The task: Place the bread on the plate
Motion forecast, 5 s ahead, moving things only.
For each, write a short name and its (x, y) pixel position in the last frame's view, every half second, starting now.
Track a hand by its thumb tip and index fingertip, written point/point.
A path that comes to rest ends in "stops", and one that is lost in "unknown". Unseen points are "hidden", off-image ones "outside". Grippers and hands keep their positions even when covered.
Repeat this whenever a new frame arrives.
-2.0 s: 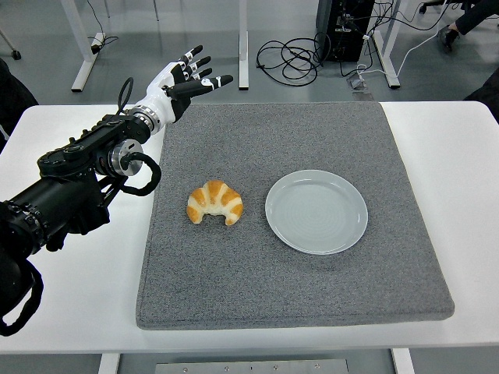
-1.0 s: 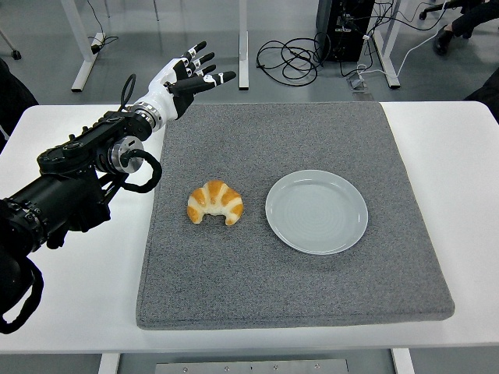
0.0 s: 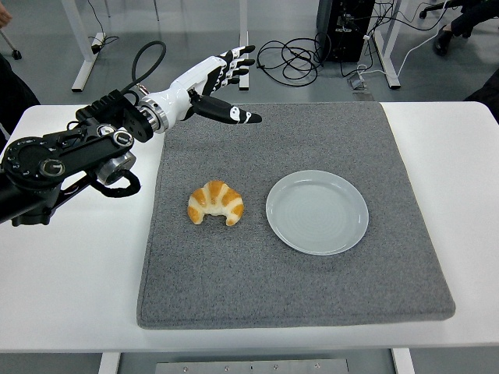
golden croissant: (215, 201) (215, 201) (215, 201) (215, 201) (215, 201) (216, 200) (217, 199) (219, 199) (220, 197) (227, 139) (221, 80)
black and white robot hand: (260, 119)/(254, 48) (224, 178)/(248, 107) (208, 213)/(245, 147) (214, 225)/(256, 166) (219, 227)/(261, 171) (216, 221)/(255, 165) (219, 217)/(254, 164) (224, 214)/(251, 183) (227, 208)/(246, 189) (234, 152)/(255, 130) (230, 94)/(253, 71)

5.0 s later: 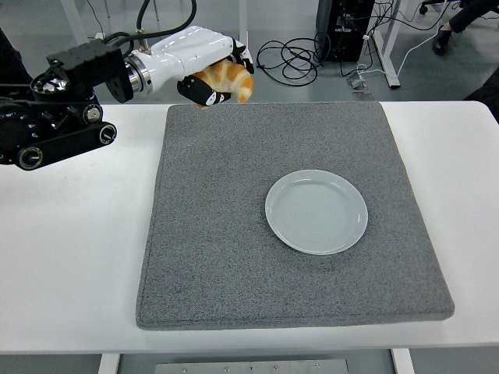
golden croissant: (221, 82) (227, 60) (245, 56) (310, 78) (296, 75) (326, 158) (311, 181) (298, 207) (297, 210) stops
black and white robot hand: (230, 96)/(253, 72) (235, 75)/(259, 50) (253, 72)/(278, 48) (316, 93)/(344, 72) (305, 91)/(328, 69) (332, 173)/(360, 157) (317, 195)/(344, 179) (302, 220)/(328, 205) (299, 227)/(332, 201) (296, 231)/(343, 188) (327, 202)/(389, 144)

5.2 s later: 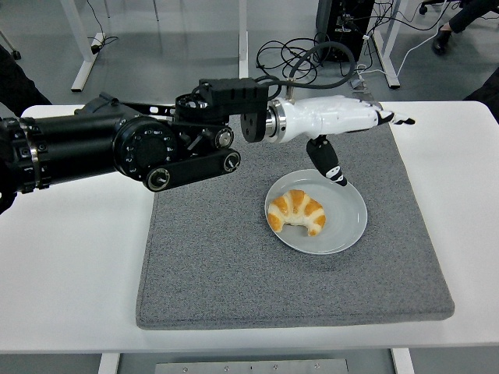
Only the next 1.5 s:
black and white robot hand: (345, 184)/(414, 122) (385, 135)/(446, 45) (289, 31)/(283, 7) (227, 14)/(200, 0)

